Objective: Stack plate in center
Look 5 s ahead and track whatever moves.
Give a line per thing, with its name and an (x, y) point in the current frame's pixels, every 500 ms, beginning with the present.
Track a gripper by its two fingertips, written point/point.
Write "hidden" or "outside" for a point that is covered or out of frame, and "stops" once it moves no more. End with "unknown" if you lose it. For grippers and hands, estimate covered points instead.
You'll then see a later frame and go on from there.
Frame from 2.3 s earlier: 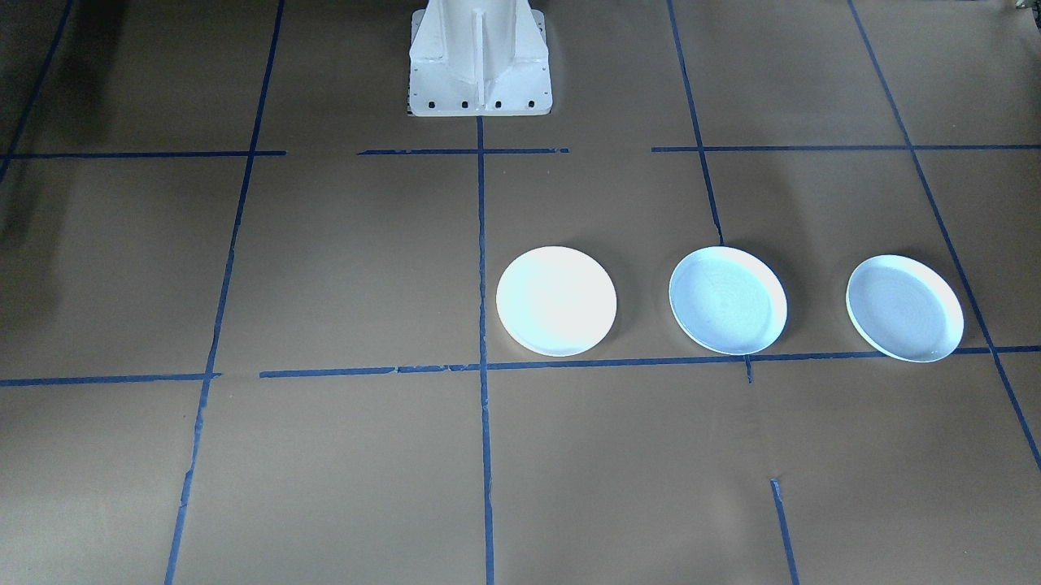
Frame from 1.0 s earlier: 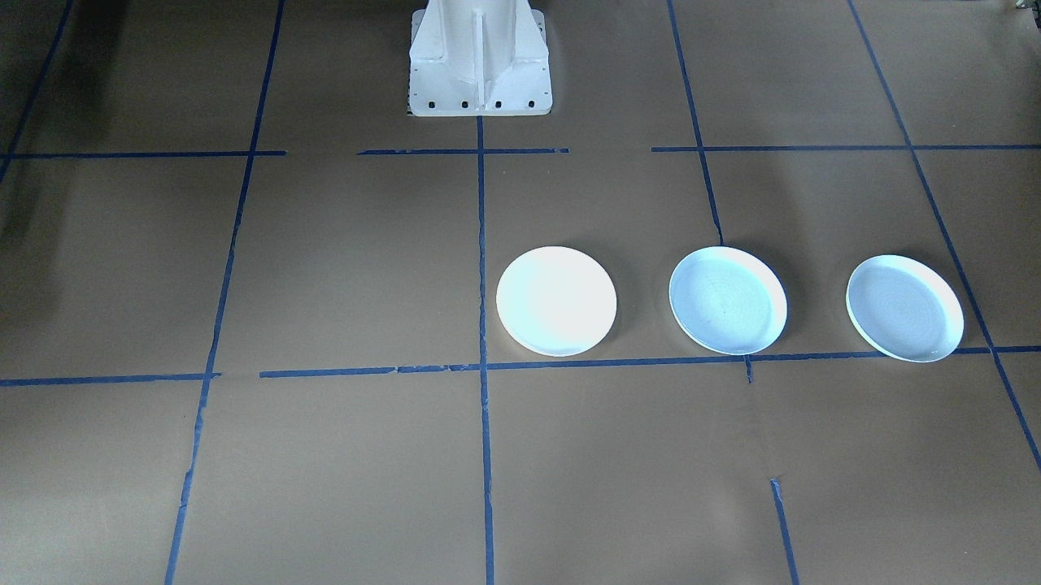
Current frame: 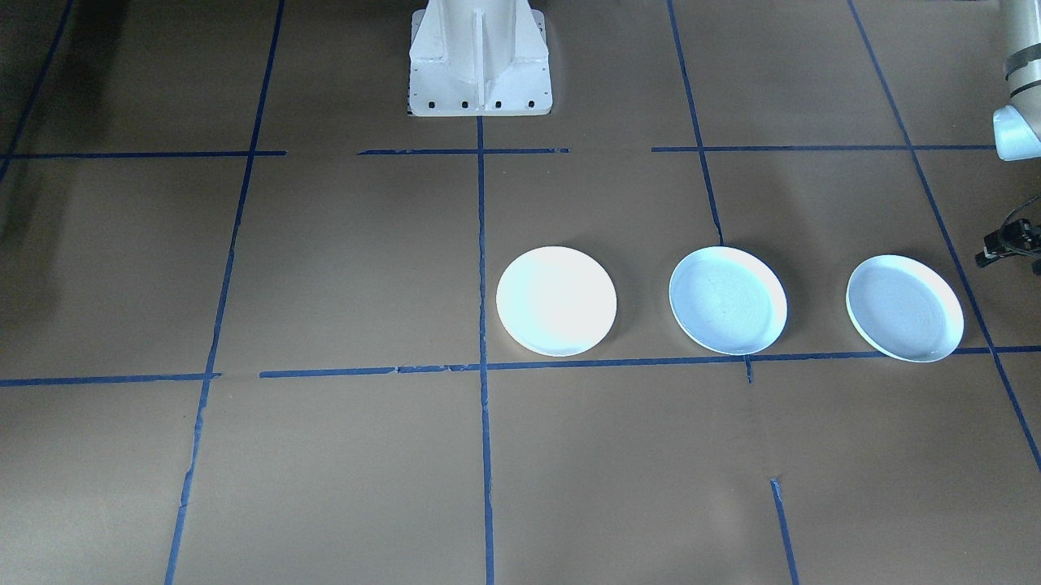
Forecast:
light blue plate: (904, 307) (904, 307) (904, 307) (904, 307) (904, 307) (896, 304) (887, 300) (878, 296) (833, 270) (788, 265) (750, 278)
black robot gripper: (978, 258)/(981, 267) (957, 281)/(959, 289) (948, 292)/(950, 300) (945, 296)/(947, 303) (942, 300)/(944, 307) (937, 299)/(938, 306) (931, 298)/(933, 304) (926, 296)/(928, 302) (881, 275)/(883, 282) (835, 272)/(837, 279) (799, 284)/(800, 291)

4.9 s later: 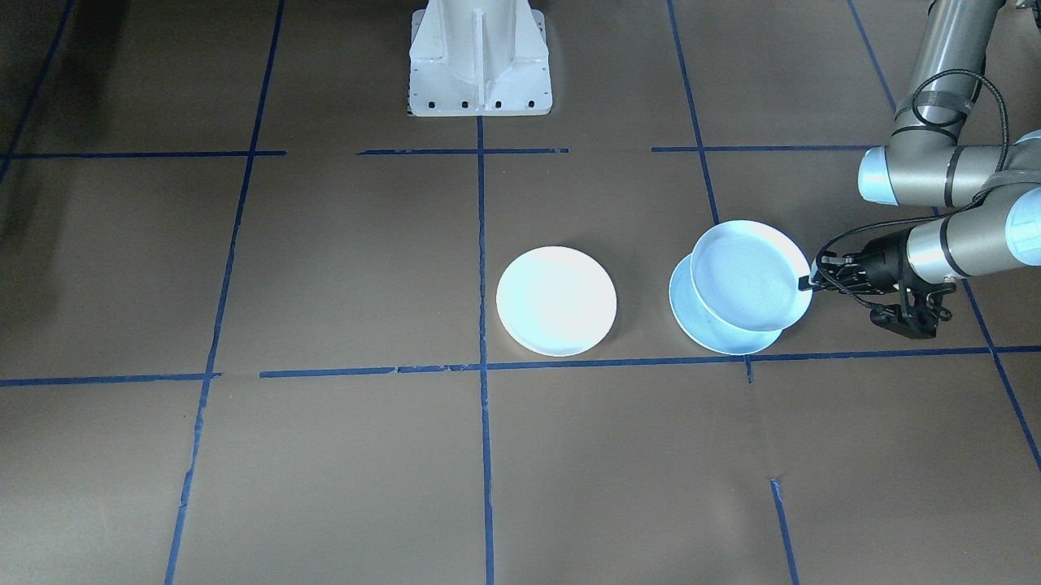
light blue plate: (751, 276) (741, 288) (732, 299) stops
white plate: (556, 301) (556, 301) (556, 301) (556, 301) (556, 301) (556, 301) (556, 301) (556, 301) (556, 301) (556, 301) (591, 321)
black robot gripper: (800, 283)/(802, 289) (792, 292)/(793, 299) (780, 300)/(782, 306) (736, 291)/(738, 299) (686, 281)/(689, 289) (613, 262)/(617, 270) (583, 264)/(588, 272) (591, 282)/(596, 291) (597, 292)/(601, 300) (602, 297)/(605, 304) (641, 314)/(644, 320)

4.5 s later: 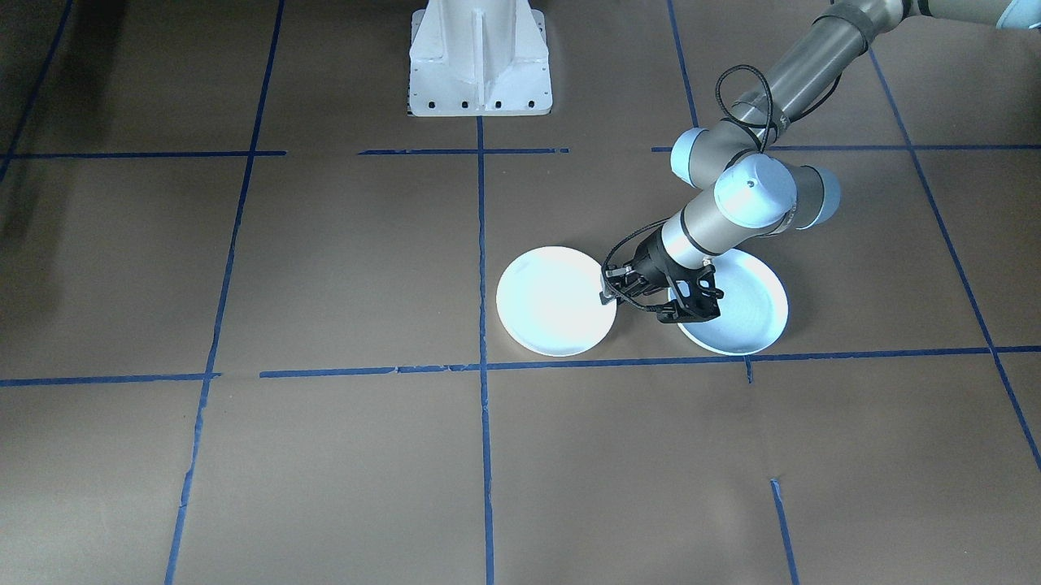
white plate: (556, 301) (591, 321) (626, 341) (680, 326) (707, 309) (720, 299) (732, 291) (730, 295) stops
black robot gripper: (602, 297)/(605, 304) (641, 314)/(644, 320) (679, 330)/(683, 337) (733, 317)/(736, 324) (759, 302)/(762, 309) (772, 292)/(775, 299) (784, 284)/(787, 291) (780, 285)/(785, 292) (775, 286)/(783, 294) (819, 292)/(825, 300) (849, 296)/(854, 304)

